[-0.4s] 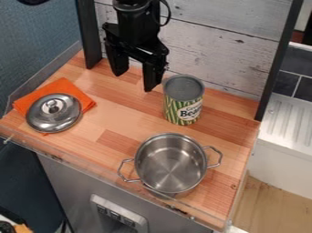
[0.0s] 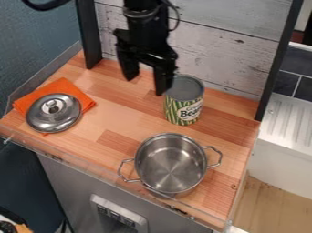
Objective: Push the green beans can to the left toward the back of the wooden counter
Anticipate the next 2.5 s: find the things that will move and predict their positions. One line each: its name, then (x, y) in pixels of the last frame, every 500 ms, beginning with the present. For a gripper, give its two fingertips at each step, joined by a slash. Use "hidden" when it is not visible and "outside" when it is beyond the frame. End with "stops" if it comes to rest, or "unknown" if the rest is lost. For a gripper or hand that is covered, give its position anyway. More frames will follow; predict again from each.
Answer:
green beans can: (183, 100) (183, 100) (183, 100) (168, 96) (138, 85) (120, 80)
black robot gripper: (131, 79)/(159, 95) (190, 91)/(220, 107) (217, 101)/(248, 117) (191, 108)/(218, 123) (155, 96)/(180, 108) (134, 89)/(158, 100)

